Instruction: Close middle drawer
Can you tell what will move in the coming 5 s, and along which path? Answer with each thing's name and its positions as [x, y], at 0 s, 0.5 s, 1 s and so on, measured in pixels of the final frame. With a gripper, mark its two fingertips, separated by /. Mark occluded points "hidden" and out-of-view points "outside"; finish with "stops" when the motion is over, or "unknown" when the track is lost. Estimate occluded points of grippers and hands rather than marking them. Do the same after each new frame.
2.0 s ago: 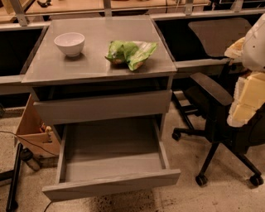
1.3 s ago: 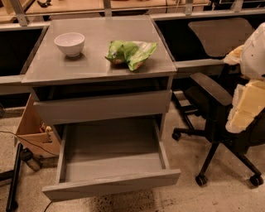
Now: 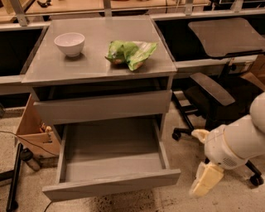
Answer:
robot gripper: [193, 132]/[194, 195] [184, 153]/[190, 208] [179, 165]/[188, 210] [175, 169]/[184, 210] [168, 166]/[172, 210] [162, 164]/[160, 210] [149, 160]/[145, 207] [137, 155]/[132, 199] [129, 149]/[124, 191] [124, 146]/[118, 185] [124, 144]/[117, 184]

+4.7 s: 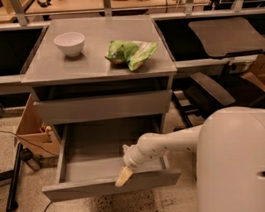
robot gripper: [124, 146]/[118, 185] [125, 143]/[117, 183] [125, 138]/[115, 177] [124, 133]/[112, 171] [120, 130]/[109, 168] [123, 135]/[113, 173] [126, 140]/[118, 178] [134, 147]/[125, 184] [136, 149]/[127, 185] [135, 151]/[124, 187] [133, 152]/[122, 189]

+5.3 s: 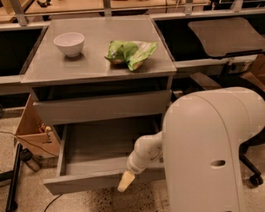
robot gripper: [132, 153]/[120, 190] [131, 148]/[115, 185] [129, 136]/[111, 172] [130, 135]/[111, 172] [133, 136]/[113, 176] [138, 148]/[119, 192] [149, 159]/[131, 204] [156, 167]/[139, 210] [156, 171]/[141, 210] [152, 173]/[139, 210] [146, 169]/[134, 203]

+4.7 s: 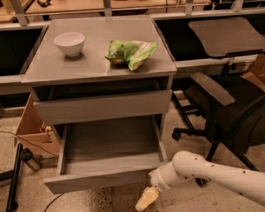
gray wooden drawer: [111, 152] [111, 148] [110, 143] [110, 139] [109, 135] [109, 133] [108, 131] [108, 130] stops
robot gripper: [150, 174]/[138, 209] [144, 166]/[132, 201] [137, 159]/[125, 191] [129, 152]/[117, 183] [124, 145]/[112, 174] [121, 141]/[108, 170] [119, 138]/[105, 167] [116, 136]/[102, 165] [112, 135]/[98, 163] [114, 135]/[99, 165] [117, 136]/[101, 167]

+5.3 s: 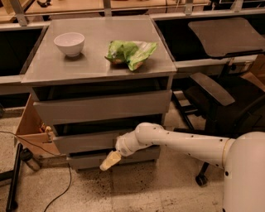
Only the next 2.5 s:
robot gripper: [118, 138]/[102, 169] [118, 137]/[103, 168] [117, 136]/[102, 165] [115, 133]/[101, 161] [114, 132]/[100, 160] [119, 134]/[104, 163]

